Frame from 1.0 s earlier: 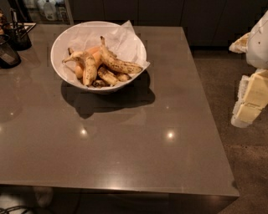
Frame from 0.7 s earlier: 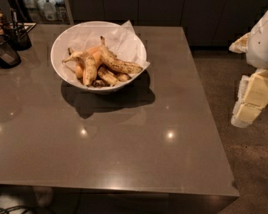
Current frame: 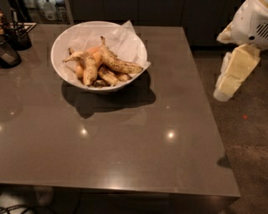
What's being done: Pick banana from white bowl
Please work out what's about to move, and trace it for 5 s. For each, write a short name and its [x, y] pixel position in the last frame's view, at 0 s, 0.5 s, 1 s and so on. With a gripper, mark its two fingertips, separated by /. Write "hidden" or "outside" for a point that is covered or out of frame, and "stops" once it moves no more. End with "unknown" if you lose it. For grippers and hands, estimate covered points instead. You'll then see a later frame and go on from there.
robot gripper: [221, 98]/[218, 39] [202, 80]/[202, 30] [191, 74]/[194, 25] [177, 72]/[185, 24] [164, 70]/[175, 24] [152, 68]/[166, 23] [143, 66]/[157, 23] [134, 63]/[147, 23] [127, 64]/[140, 26] [124, 68]/[135, 31] [121, 70]/[132, 35]

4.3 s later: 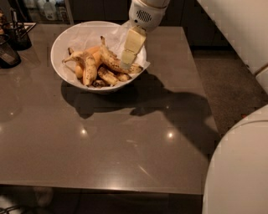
brown-spotted banana: [118, 62] [118, 62] [118, 62] [118, 62] [118, 62] [118, 62] [118, 62] [118, 62] [118, 61] [120, 58] [129, 48]
robot gripper: [124, 67]/[137, 30] [122, 70]/[133, 34] [120, 72]/[130, 38] [119, 74]/[127, 42] [118, 74]/[125, 43] [116, 73]/[124, 44] [115, 74]/[122, 46] [115, 73]/[121, 50] [116, 70]/[120, 59] [120, 67]/[123, 57] [129, 59]/[133, 48]

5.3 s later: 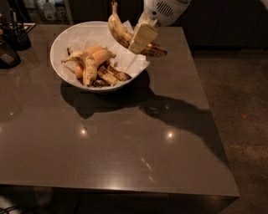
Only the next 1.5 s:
brown-spotted banana: [133, 39] [128, 45] [122, 56] [116, 64]
robot gripper: [134, 53]/[138, 42] [130, 59]/[134, 47] [124, 70]/[128, 58] [119, 80]/[124, 67]

